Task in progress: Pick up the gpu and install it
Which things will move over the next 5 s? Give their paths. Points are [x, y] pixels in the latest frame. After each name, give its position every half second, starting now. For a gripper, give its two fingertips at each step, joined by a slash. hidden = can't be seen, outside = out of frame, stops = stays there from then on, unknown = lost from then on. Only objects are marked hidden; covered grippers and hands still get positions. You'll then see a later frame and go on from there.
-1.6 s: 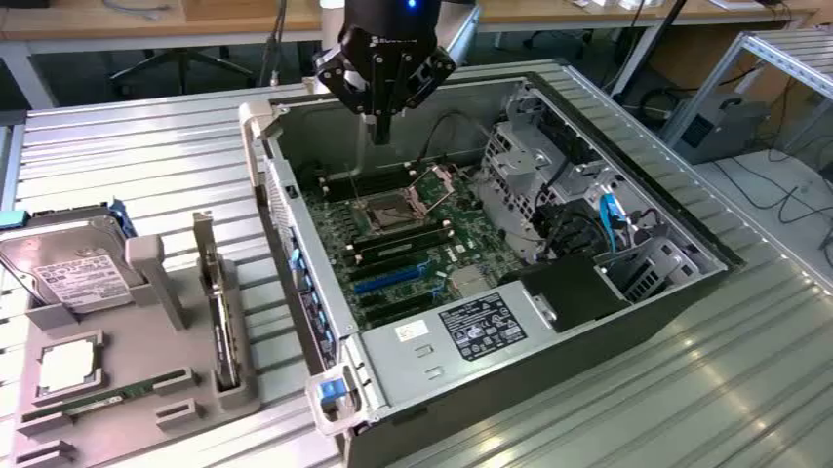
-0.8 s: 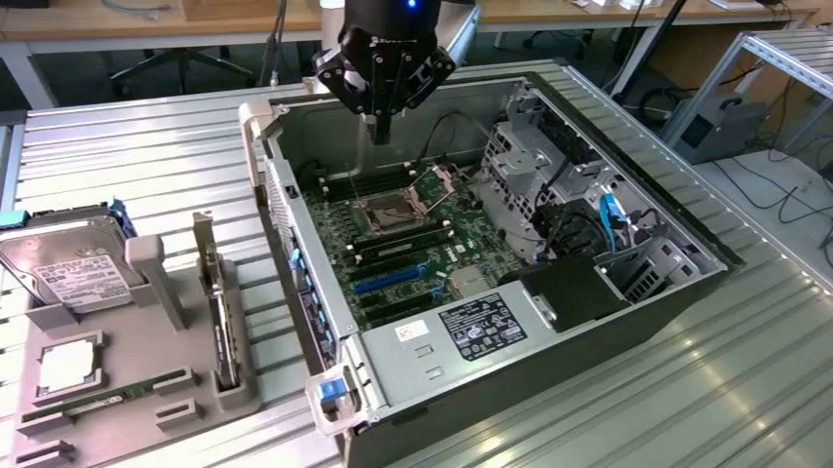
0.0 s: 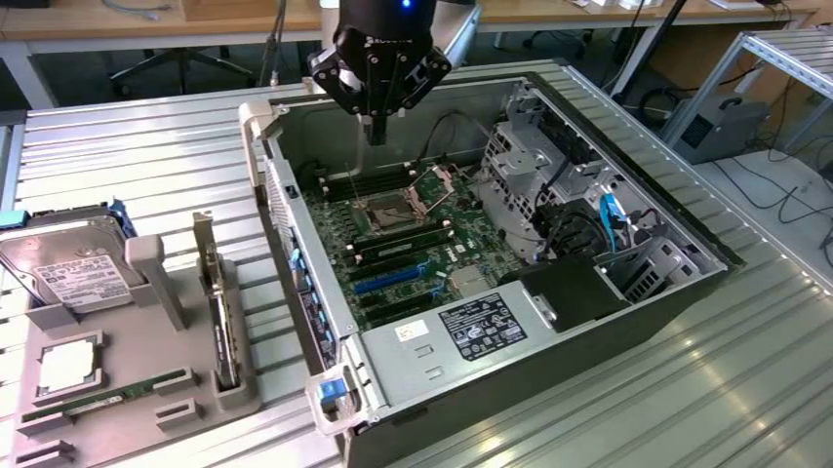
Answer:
gripper: [376, 133]/[376, 133] [369, 134]/[368, 134] [358, 136]/[357, 136] [346, 138]/[345, 138] [336, 140]/[336, 140] [324, 142]/[324, 142] [311, 144]/[310, 144] [297, 147]/[296, 147] [283, 149]/[282, 149] [270, 152]/[269, 152] [264, 153]/[263, 153]

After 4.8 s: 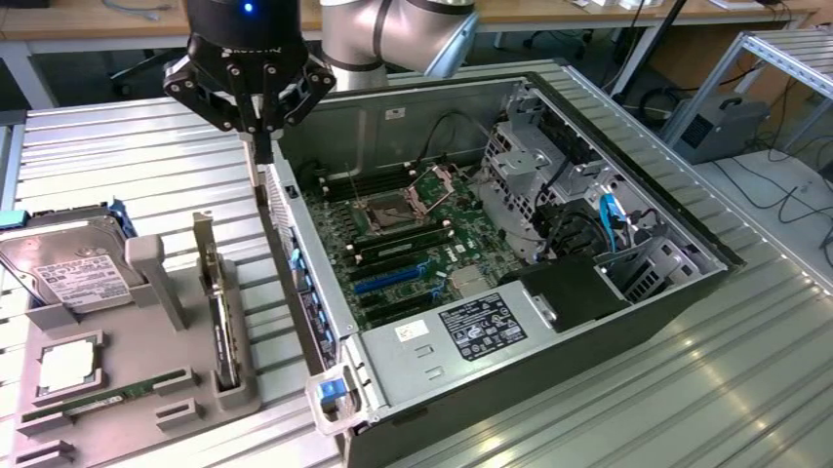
gripper: [264, 153]/[263, 153] [264, 153]/[263, 153] [257, 154]/[256, 154] [239, 157]/[238, 157] [224, 160]/[223, 160] [206, 163]/[205, 163] [190, 166]/[189, 166] [174, 169]/[173, 169] [166, 170]/[166, 170] [168, 183]/[168, 183] [170, 198]/[170, 198]

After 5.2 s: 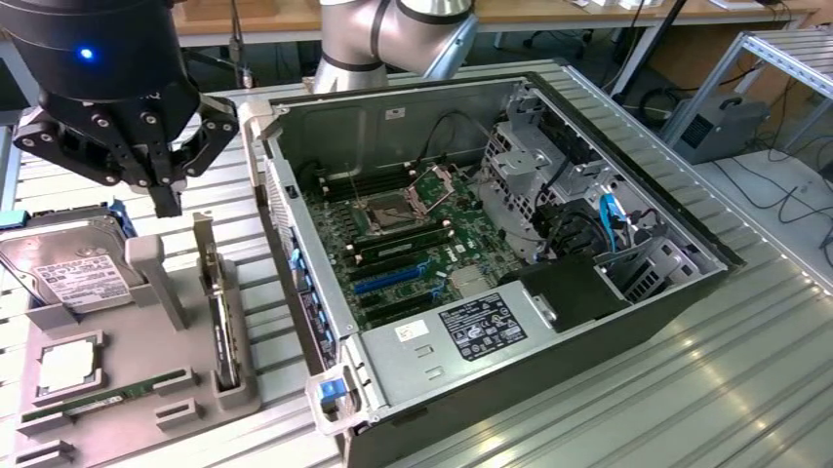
gripper: [171, 205]/[171, 205] [174, 222]/[173, 222] [177, 238]/[176, 238] [177, 242]/[177, 242] [180, 242]/[179, 242] [180, 242]/[179, 242] [180, 242]/[179, 242] [182, 241]/[177, 242] [198, 239]/[160, 244] stops

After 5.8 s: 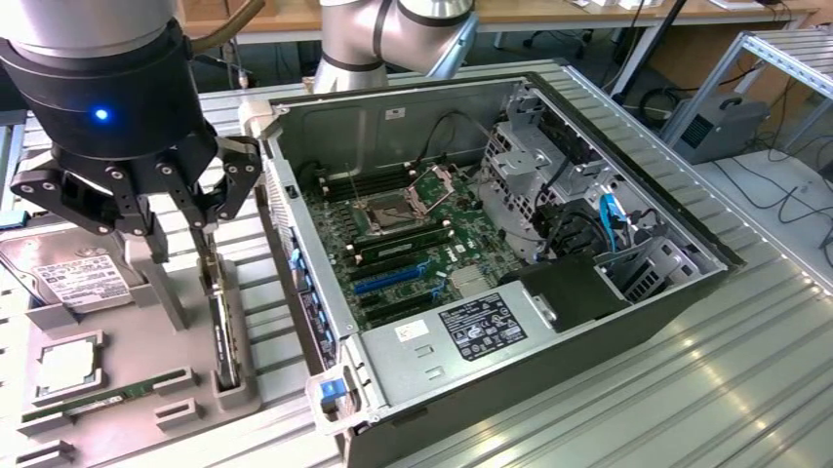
gripper: [203, 245]/[166, 250] [208, 258]/[172, 263] [211, 266]/[177, 271] [212, 268]/[178, 274] [212, 268]/[178, 274] [212, 268]/[178, 274] [213, 272]/[180, 277] [216, 279]/[183, 284] [216, 279]/[183, 285] [224, 278]/[175, 286] [227, 286]/[179, 294]

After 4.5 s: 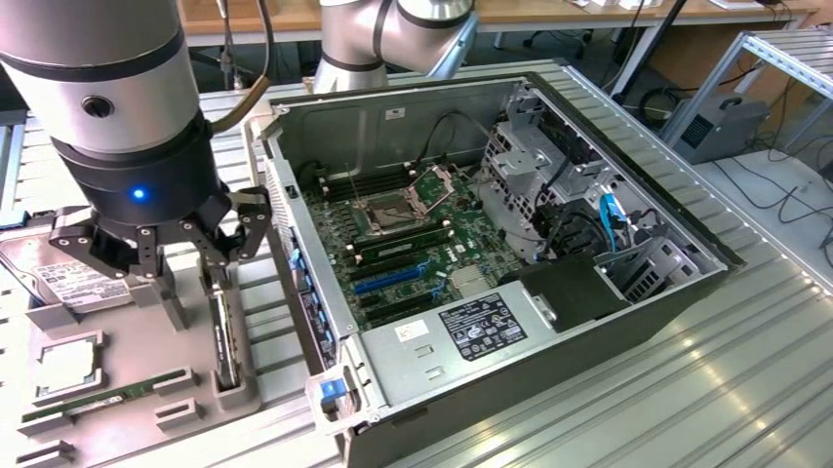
gripper: [224, 278]/[175, 286] [227, 286]/[179, 294] [230, 295]/[184, 303] [231, 298]/[186, 306] [234, 304]/[189, 312] [234, 306]/[190, 314] [237, 314]/[194, 322] [239, 319]/[197, 327] stops

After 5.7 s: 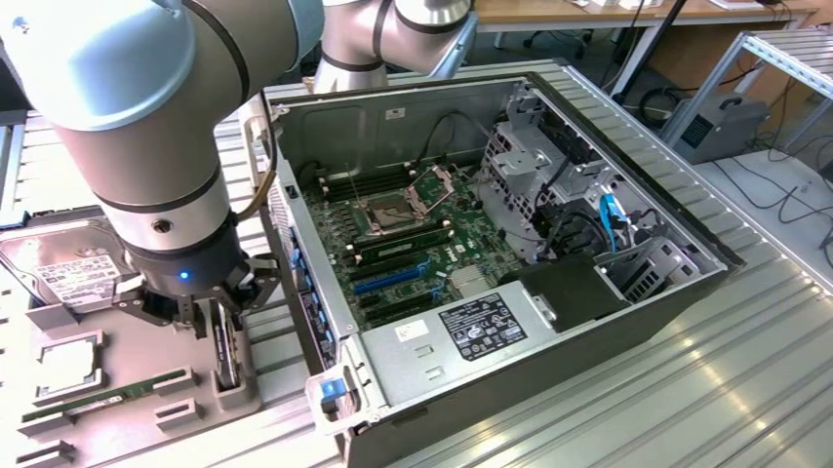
graphics card with metal bracket: [219, 317] [219, 317] [219, 317] [219, 317] [216, 317] [217, 317] [217, 314] [216, 308] [214, 295] [212, 282] [210, 269]
gripper: [238, 319]/[206, 325] [238, 318]/[206, 324] [238, 318]/[206, 324] [236, 319]/[209, 324] [231, 320]/[213, 323] [231, 319]/[213, 324] [230, 316]/[212, 320] [228, 309]/[210, 314] [228, 297]/[209, 301] [227, 285]/[208, 289] [224, 268]/[204, 272]

